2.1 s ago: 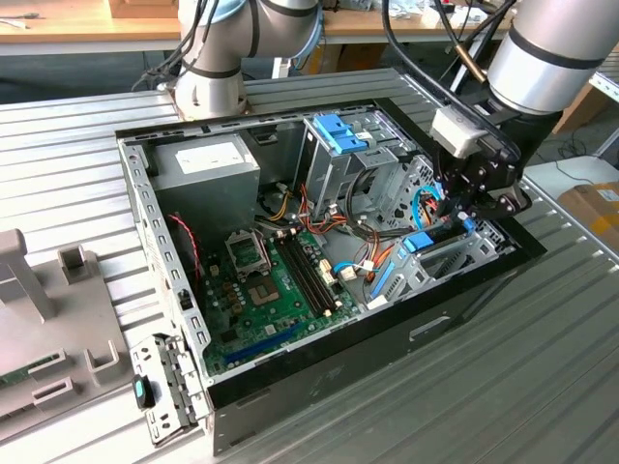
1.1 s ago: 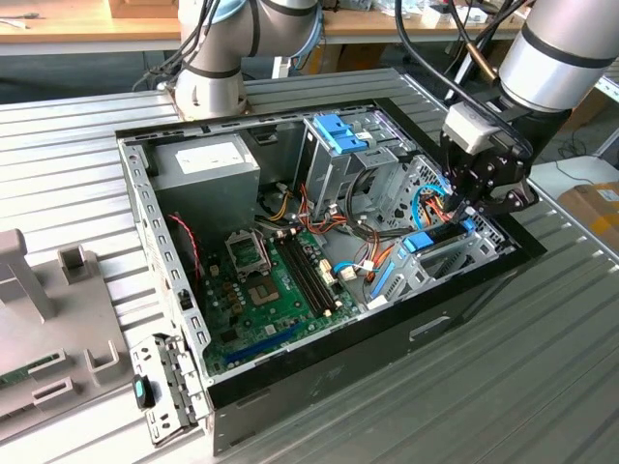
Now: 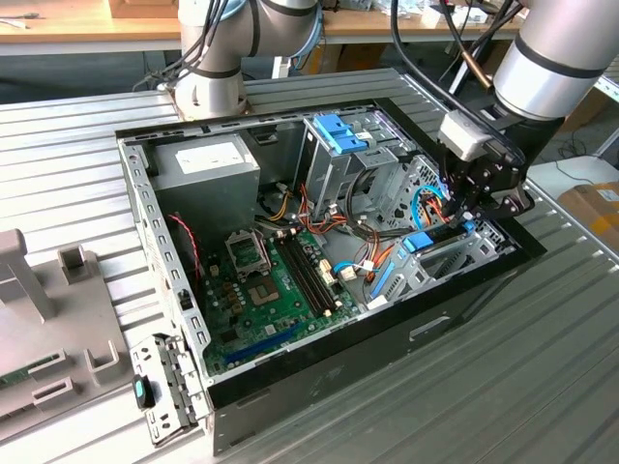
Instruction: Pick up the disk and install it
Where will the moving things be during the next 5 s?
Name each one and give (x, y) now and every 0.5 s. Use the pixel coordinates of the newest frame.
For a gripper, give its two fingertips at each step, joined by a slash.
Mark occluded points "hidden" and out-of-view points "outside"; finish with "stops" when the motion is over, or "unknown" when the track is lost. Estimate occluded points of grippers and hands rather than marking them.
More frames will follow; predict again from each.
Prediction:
gripper: (449, 213)/(456, 221) (448, 211)/(455, 219) (448, 209)/(455, 217) (449, 207)/(457, 215) (452, 203)/(460, 211) (454, 200)/(462, 208) (455, 198)/(463, 206) (447, 201)/(455, 209) stops

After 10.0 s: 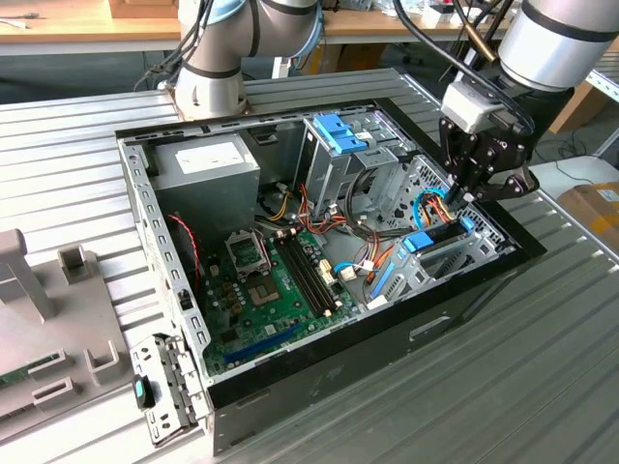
gripper: (454, 202)/(457, 205) (452, 205)/(455, 209) (455, 207)/(459, 211) (450, 210)/(453, 213) (449, 207)/(452, 211) (448, 205)/(451, 208) (446, 202)/(450, 206) (447, 208)/(451, 211) (448, 212)/(452, 216) (447, 214)/(451, 217) (445, 217)/(449, 220)

